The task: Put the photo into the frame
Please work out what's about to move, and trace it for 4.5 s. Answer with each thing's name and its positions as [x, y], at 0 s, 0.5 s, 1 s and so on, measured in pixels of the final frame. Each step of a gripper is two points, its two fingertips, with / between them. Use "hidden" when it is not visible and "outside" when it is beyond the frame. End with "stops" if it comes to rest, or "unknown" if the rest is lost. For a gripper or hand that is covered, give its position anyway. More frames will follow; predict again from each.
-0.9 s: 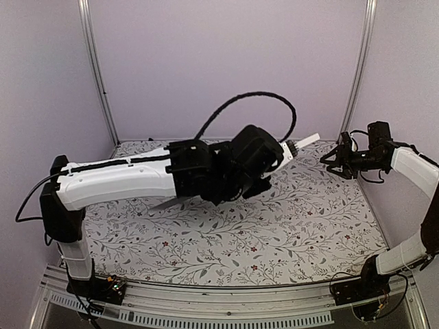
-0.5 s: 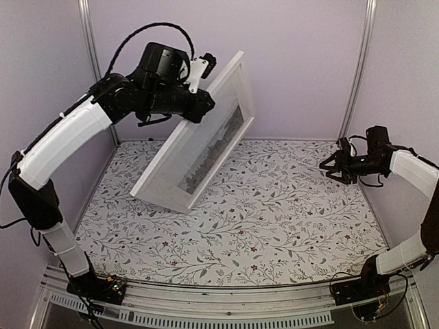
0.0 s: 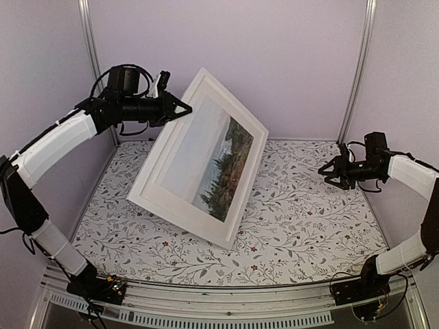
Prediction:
white picture frame with landscape photo: [208, 158] [221, 181] [233, 200] [234, 208] [229, 210] [225, 213] stops
robot's left gripper: [189, 111]/[191, 110] [201, 143]/[202, 141] [203, 169]/[204, 166] [199, 188]/[203, 179] [174, 178]/[188, 169] [128, 144]/[153, 139] [110, 138]/[136, 135] [106, 147]/[132, 146] stops
robot's right gripper: [319, 171]/[325, 180] [318, 175]/[324, 183] [318, 176]/[324, 184] [318, 176]/[323, 184] [324, 177]/[333, 185] [332, 161]/[349, 169] [336, 146]/[358, 151] stops

